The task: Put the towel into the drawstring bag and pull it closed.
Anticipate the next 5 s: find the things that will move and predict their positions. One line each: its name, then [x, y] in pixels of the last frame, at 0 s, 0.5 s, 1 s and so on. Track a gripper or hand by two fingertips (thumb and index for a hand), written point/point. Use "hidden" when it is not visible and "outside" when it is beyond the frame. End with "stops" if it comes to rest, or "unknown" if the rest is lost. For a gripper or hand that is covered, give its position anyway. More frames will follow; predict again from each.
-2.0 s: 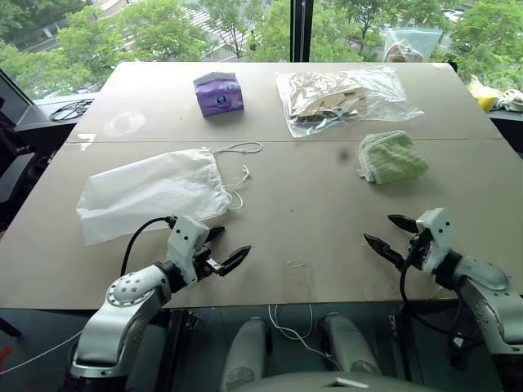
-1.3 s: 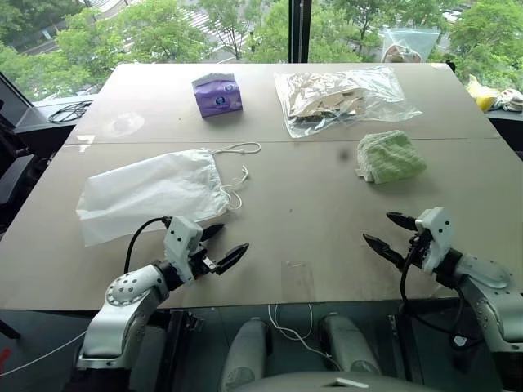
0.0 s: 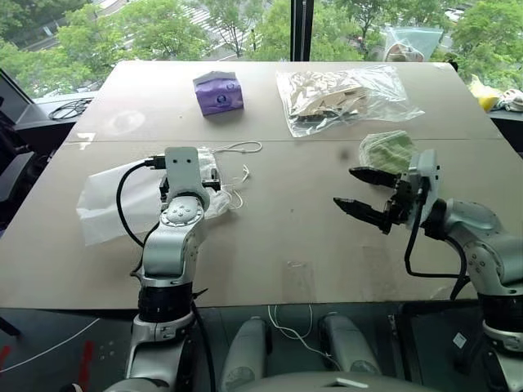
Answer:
white drawstring bag: [154, 193] [164, 191] [166, 191] [148, 197] [214, 149] [225, 145] [218, 158] [218, 158] [209, 151] [203, 147] [201, 147]
left gripper: [173, 178]/[208, 176] [196, 171]/[228, 173] [212, 170]/[230, 171] [208, 179]/[212, 180] [244, 162]/[248, 165] [244, 158]/[248, 161] [227, 161]/[244, 197] [227, 164]/[250, 193] [210, 155]/[237, 182] [204, 154]/[230, 182] [202, 154]/[223, 178]

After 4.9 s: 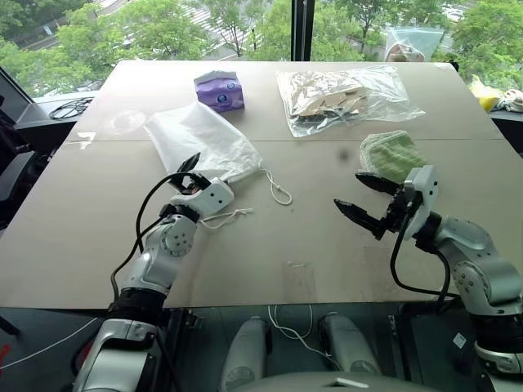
white drawstring bag: [202, 147] [196, 145] [202, 111] [224, 119] [234, 129] [233, 139] [230, 134] [229, 134] [228, 122] [223, 117] [222, 118]
green towel: [391, 157] [391, 157] [391, 157] [391, 157] [391, 157] [391, 157] [391, 157] [391, 157] [391, 157] [373, 156] [359, 156]
left gripper: [200, 152]/[226, 180] [207, 163]/[211, 169] [198, 95]/[203, 102] [216, 110]/[220, 113] [225, 115]/[229, 118] [232, 145]/[236, 148] [221, 122]/[225, 125] [219, 119]/[223, 122] [215, 100]/[219, 102] [211, 95]/[215, 97] [211, 97]/[215, 99]
right gripper: [355, 175]/[333, 200] [355, 176]/[334, 200] [354, 173]/[333, 199] [354, 164]/[332, 191] [354, 161]/[332, 187] [357, 159]/[334, 185] [358, 159]/[335, 184] [384, 156]/[355, 175] [426, 143]/[398, 140] [397, 147]/[372, 150] [368, 158]/[356, 164]
human hand: outside outside outside outside outside outside outside outside outside [512, 158]/[507, 154] [500, 154]/[495, 149]

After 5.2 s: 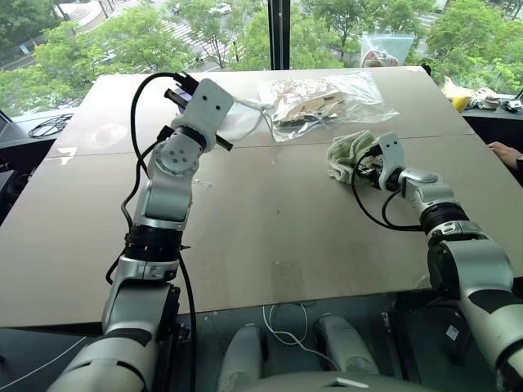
white drawstring bag: [223, 119] [225, 121] [241, 125] [270, 116] [288, 127] [276, 128] [274, 102] [260, 100] [262, 113] [249, 143] [251, 148]
green towel: [355, 157] [359, 147] [320, 113] [300, 157] [294, 177] [304, 185] [301, 163] [311, 125] [307, 130] [284, 148] [284, 153]
left gripper: [212, 98]/[217, 100] [219, 101]/[223, 105] [244, 101]/[248, 105] [272, 110]/[274, 114] [283, 134]/[284, 137] [291, 142]/[292, 145] [287, 145]/[288, 149] [303, 154]/[304, 158] [303, 145]/[303, 148] [297, 140]/[297, 143] [300, 146]/[301, 149]
right gripper: [361, 163]/[356, 167] [358, 150]/[355, 153] [323, 121]/[320, 125] [302, 163]/[299, 166] [298, 183]/[296, 185] [308, 189]/[306, 191] [296, 159]/[294, 163] [307, 125]/[305, 128] [306, 135]/[304, 139] [286, 158]/[284, 162] [287, 158]/[284, 162]
human hand: [493, 150]/[488, 145] [511, 163]/[506, 158] outside outside outside outside outside outside outside outside outside

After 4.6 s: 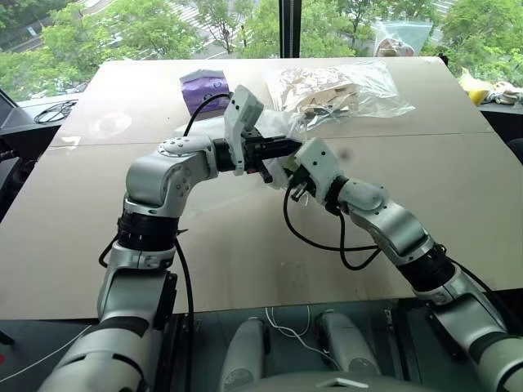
white drawstring bag: [248, 145] [252, 148] [256, 151] [258, 155] [262, 157] [280, 139] [286, 131] [282, 151] [291, 154] [288, 136] [294, 115]
green towel: [279, 153] [285, 153] [291, 154] [294, 156] [292, 161] [298, 153] [303, 146] [307, 157] [315, 161] [308, 143] [306, 122]
left gripper: [301, 143]/[302, 145] [300, 147]/[301, 149] [300, 151]/[300, 154] [297, 152]/[297, 155] [296, 147]/[296, 150] [309, 152]/[309, 155] [315, 147]/[315, 150] [310, 132]/[310, 135] [309, 134]/[309, 137] [318, 137]/[318, 140] [332, 140]/[332, 143]
right gripper: [284, 163]/[282, 166] [288, 157]/[285, 161] [291, 152]/[288, 156] [293, 152]/[289, 156] [289, 164]/[286, 168] [296, 156]/[293, 160] [305, 143]/[302, 147] [301, 157]/[298, 161] [311, 175]/[307, 178] [314, 155]/[311, 158] [314, 131]/[311, 134]

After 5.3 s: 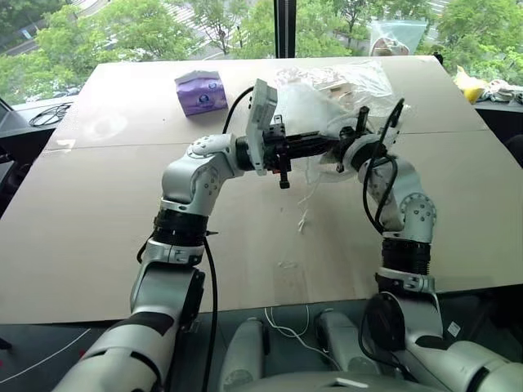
white drawstring bag: [312, 127] [297, 147] [300, 146] [302, 145] [302, 145] [314, 141] [314, 141] [316, 140] [315, 141] [313, 140] [311, 105]
green towel: [317, 129] [309, 149] [311, 148] [313, 147] [314, 146] [318, 146] [318, 146] [320, 145] [318, 145] [318, 144] [315, 117]
left gripper: [339, 140]/[339, 143] [314, 115]/[315, 118] [311, 116]/[312, 119] [309, 116]/[309, 120] [306, 117]/[306, 120] [330, 129]/[331, 132] [306, 113]/[324, 144] [309, 166]/[324, 195] [306, 176]/[307, 180] [275, 140]/[278, 144] [201, 85]/[204, 87]
right gripper: [322, 136]/[319, 140] [307, 131]/[303, 136] [326, 140]/[322, 144] [345, 150]/[342, 153] [363, 158]/[360, 160] [403, 77]/[400, 79] [401, 80]/[398, 82] [395, 82]/[392, 84] [400, 79]/[396, 82] [407, 78]/[404, 81] [467, 66]/[463, 69]

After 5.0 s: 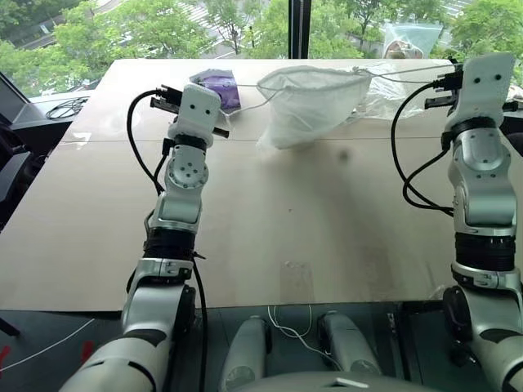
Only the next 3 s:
white drawstring bag: [311, 105] [312, 113] [314, 128] [311, 142] [306, 147] [304, 151] [304, 158]
green towel: [315, 117] [315, 122] [316, 132] [314, 145] [309, 149] [308, 154] [308, 160]
left gripper: [201, 85]/[204, 87] [192, 101]/[195, 103] [176, 108]/[180, 109] [167, 118]/[171, 119] [151, 127]/[155, 128] [169, 141]/[173, 142] [197, 175]/[212, 191]
right gripper: [467, 66]/[463, 69] [492, 70]/[489, 73] [516, 97]/[513, 100] [521, 145]/[520, 147] [521, 165]/[521, 167] [516, 136]/[513, 138] [456, 184]/[437, 201]

